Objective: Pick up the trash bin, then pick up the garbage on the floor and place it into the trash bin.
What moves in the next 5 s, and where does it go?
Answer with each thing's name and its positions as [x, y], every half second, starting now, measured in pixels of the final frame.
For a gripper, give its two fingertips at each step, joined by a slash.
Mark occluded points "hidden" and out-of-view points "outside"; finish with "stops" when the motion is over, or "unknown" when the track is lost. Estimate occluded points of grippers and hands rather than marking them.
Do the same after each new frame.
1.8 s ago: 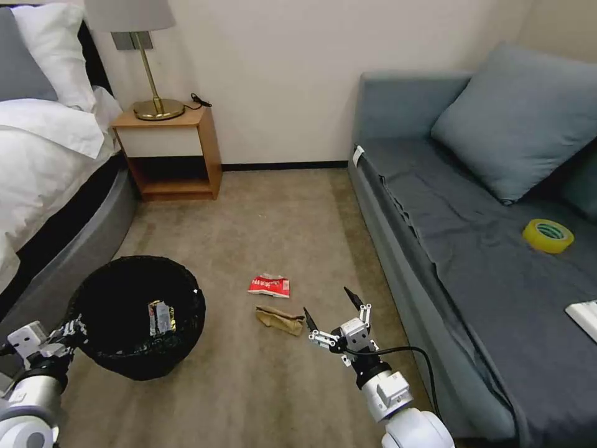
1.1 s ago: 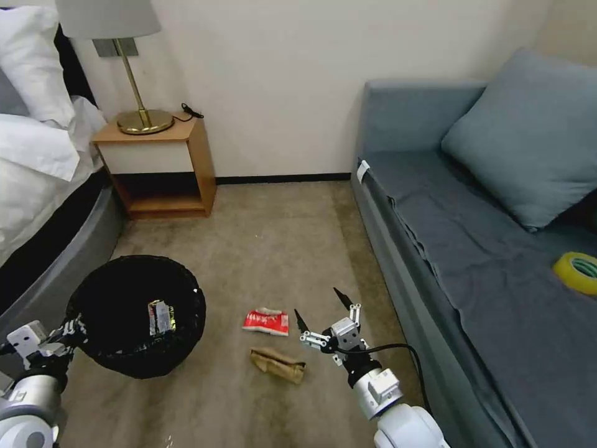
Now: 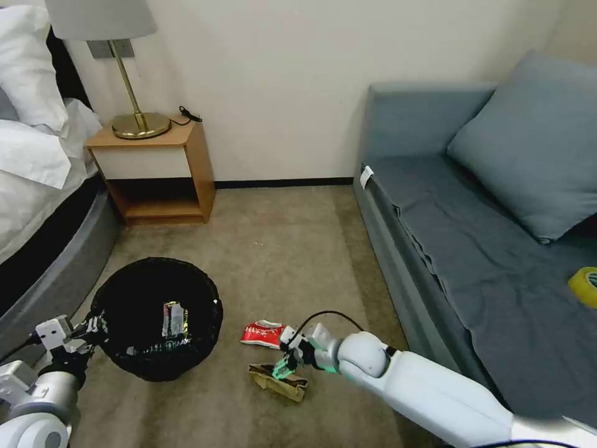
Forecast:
black-lined trash bin: [157, 319] [146, 325] [145, 326] [145, 327] [143, 329] [153, 332] [167, 332] [178, 333] [177, 332] [178, 323] [182, 321]
crumpled brown paper bag: [278, 382] [278, 382] [277, 382] [278, 378] [282, 363] [271, 290] [207, 241] [126, 313] [153, 321] [186, 316] [177, 330]
robot's left gripper: [102, 307]/[104, 306] [91, 313]/[94, 312] [90, 316]/[92, 315] [90, 317]/[92, 316] [87, 320]/[89, 319] [99, 325]/[101, 324] [116, 322]/[118, 321] [126, 322]/[127, 321] [127, 319]/[129, 319] [132, 308]/[134, 308] [135, 307]/[137, 306]
robot's right gripper: [285, 333]/[266, 365] [277, 362]/[262, 395] [286, 366]/[271, 397] [286, 368]/[277, 384] [287, 364]/[286, 364] [300, 284]/[300, 284] [221, 257]/[221, 258] [145, 326]/[145, 326] [174, 321]/[160, 340] [200, 303]/[172, 336] [214, 285]/[185, 314]

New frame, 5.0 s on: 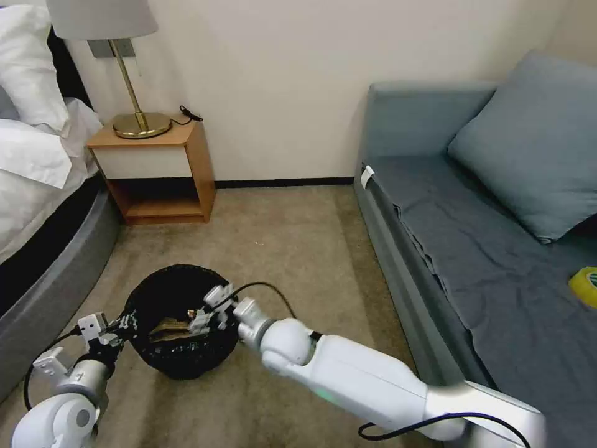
black-lined trash bin: [182, 321] [169, 321] [162, 320] [161, 323] [157, 325] [152, 325] [148, 326] [138, 334] stops
crumpled brown paper bag: [177, 330] [168, 329] [163, 329] [161, 332] [158, 334] [154, 334] [150, 335] [139, 343] [134, 345] stops
red and white wrapper: hidden hidden [267, 335] [267, 335] [267, 335] [267, 339] [266, 350] stops
robot's left gripper: [135, 307]/[137, 306] [120, 309]/[122, 308] [110, 309]/[112, 308] [110, 313]/[112, 312] [103, 315]/[105, 314] [99, 316]/[101, 315] [95, 317]/[97, 316] [84, 324]/[86, 323] [78, 329]/[80, 328] [82, 323]/[84, 322] [79, 324]/[81, 323]
robot's right gripper: [214, 285]/[185, 314] [318, 236]/[282, 255] [360, 257]/[319, 273] [360, 272]/[319, 289] [361, 275]/[319, 291] [357, 276]/[315, 292] [344, 282]/[304, 301] [289, 300]/[264, 330] [266, 318]/[249, 347] [281, 332]/[264, 357] [288, 335]/[273, 357]

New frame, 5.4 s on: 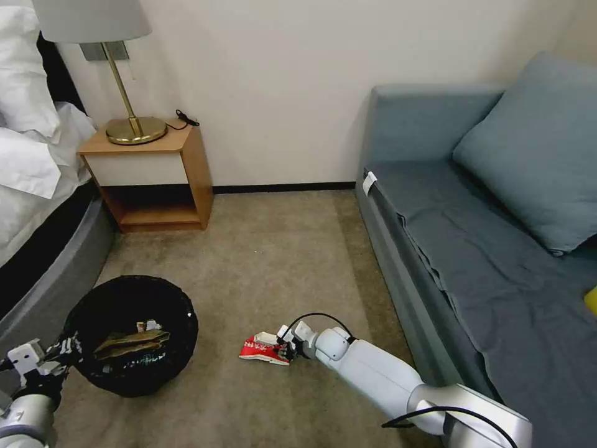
black-lined trash bin: [131, 336] [129, 335] [137, 332] [170, 331] [194, 334] [204, 341] stops
crumpled brown paper bag: [132, 343] [130, 343] [138, 341] [171, 338] [194, 340] [205, 346] [208, 349] [207, 353] stops
red and white wrapper: [266, 349] [268, 334] [271, 290] [240, 278] [223, 287] [224, 327] [217, 339] [211, 342] stops
robot's left gripper: [76, 328]/[78, 327] [73, 328]/[75, 327] [83, 324]/[85, 323] [120, 320]/[122, 319] [152, 325]/[154, 324] [158, 332]/[160, 331] [159, 336]/[160, 335] [161, 336]/[163, 335] [157, 341]/[161, 337] [138, 339]/[163, 328] [121, 305]/[168, 302]
robot's right gripper: [284, 339]/[277, 351] [280, 338]/[280, 338] [285, 289]/[285, 290] [273, 227]/[273, 227] [233, 299]/[233, 299] [231, 328]/[228, 332] [263, 297]/[245, 320] [353, 247]/[317, 271] [384, 254]/[343, 275] [391, 255]/[349, 275] [407, 265]/[361, 277]

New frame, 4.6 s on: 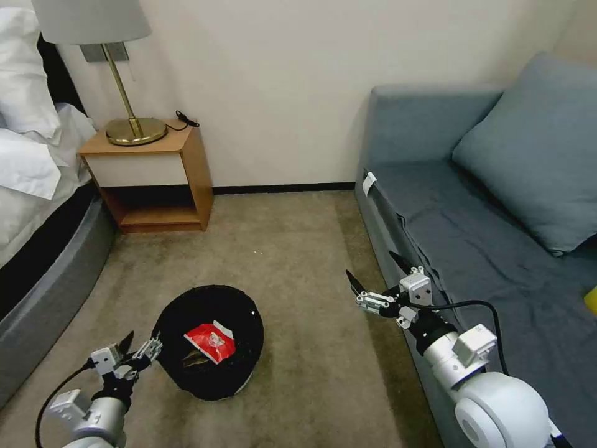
robot's left gripper: [131, 337]/[162, 326] [123, 301]/[171, 298] [161, 312]/[208, 308] [171, 304]/[221, 304] [166, 305]/[215, 302] stops
robot's right gripper: [392, 256]/[350, 275] [410, 268]/[363, 279] [422, 275]/[372, 283] [431, 274]/[381, 280] stops

